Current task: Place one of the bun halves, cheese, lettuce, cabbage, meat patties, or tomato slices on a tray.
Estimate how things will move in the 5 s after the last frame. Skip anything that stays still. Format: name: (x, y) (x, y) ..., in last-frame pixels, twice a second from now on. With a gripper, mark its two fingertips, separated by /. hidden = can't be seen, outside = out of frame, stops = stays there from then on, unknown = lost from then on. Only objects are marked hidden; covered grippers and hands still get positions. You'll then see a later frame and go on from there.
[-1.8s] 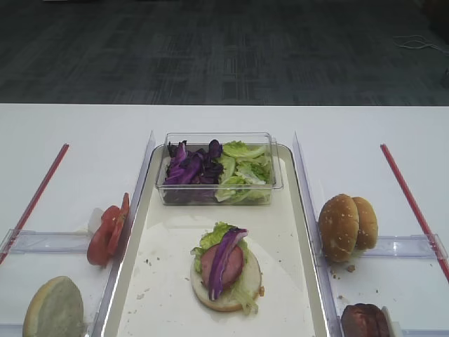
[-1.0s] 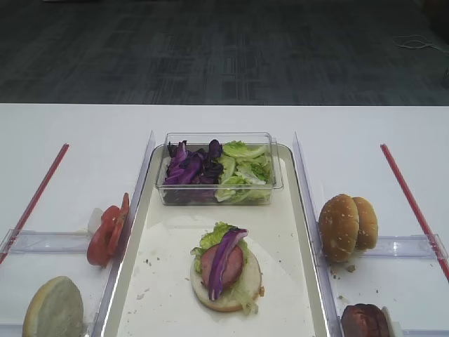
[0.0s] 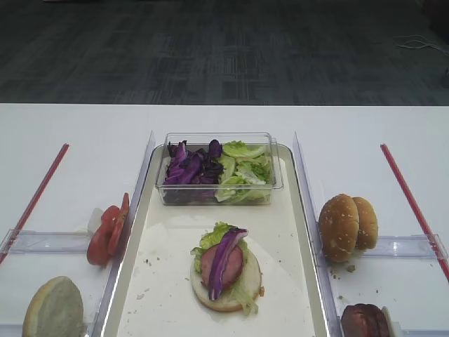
robot's right gripper: outside outside outside outside (447, 192)/outside (369, 179)/(417, 186) (332, 190)/(376, 197) (317, 198)/(358, 205) (311, 195)/(351, 203) (308, 194)/(348, 202) (305, 198)/(345, 206)

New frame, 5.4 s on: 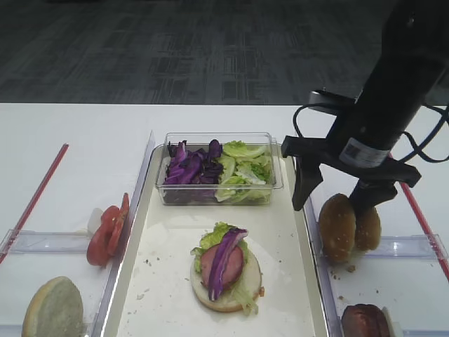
sesame top bun half: (337, 228) (336, 227) (335, 226) (334, 227) (334, 227) (334, 227) (334, 226) (333, 223) (330, 219) (318, 211) (295, 203)
sesame top bun half: (365, 225) (364, 224) (364, 224) (363, 224) (363, 224) (363, 224) (363, 224) (363, 225) (357, 225) (341, 226) (332, 226)
robot's right gripper: (303, 206)/(342, 215) (291, 218)/(329, 224) (305, 219)/(336, 222) (317, 220)/(334, 221) (320, 220)/(333, 221) (320, 222)/(333, 223) (320, 220)/(333, 221) (320, 217)/(333, 217) (322, 219)/(331, 219) (309, 207)/(318, 208) (284, 193)/(293, 195)

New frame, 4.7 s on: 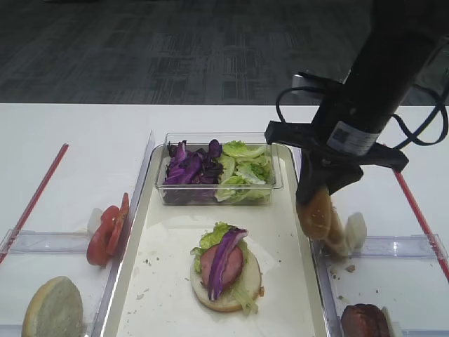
sesame top bun half: (314, 208) (277, 202) (233, 209) (212, 217) (214, 226) (216, 236) (219, 247) (218, 254) (220, 257) (224, 258) (225, 259)
robot's right gripper: (302, 199)/(310, 200) (265, 185)/(273, 188) (221, 191)/(227, 196) (211, 202)/(215, 207) (213, 208)/(218, 214) (216, 225)/(220, 230) (218, 233)/(222, 238) (219, 241)/(224, 246) (217, 237)/(227, 250) (219, 235)/(233, 254) (222, 234)/(237, 254)

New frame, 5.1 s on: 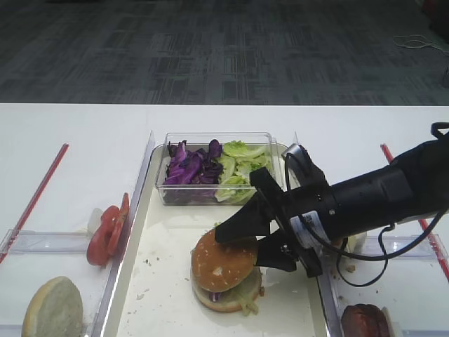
robot's right gripper: (223, 234)/(237, 254) (229, 236)/(243, 256) (228, 236)/(243, 257) (229, 238)/(244, 259) (232, 233)/(247, 253) (234, 229)/(250, 249) (241, 227)/(259, 246) (244, 220)/(262, 238) (248, 208)/(269, 225) (275, 175)/(301, 186) (335, 150)/(365, 153)

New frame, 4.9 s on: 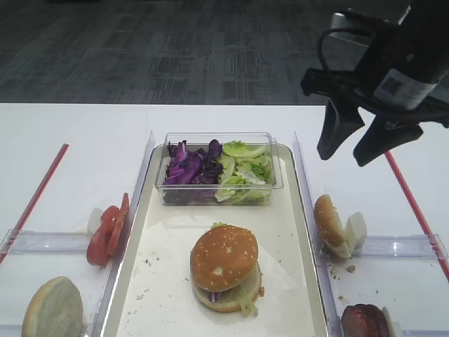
robot's right gripper: (325, 152)/(355, 157) (347, 149)/(378, 151) (401, 136)/(433, 141) outside outside outside outside outside stops

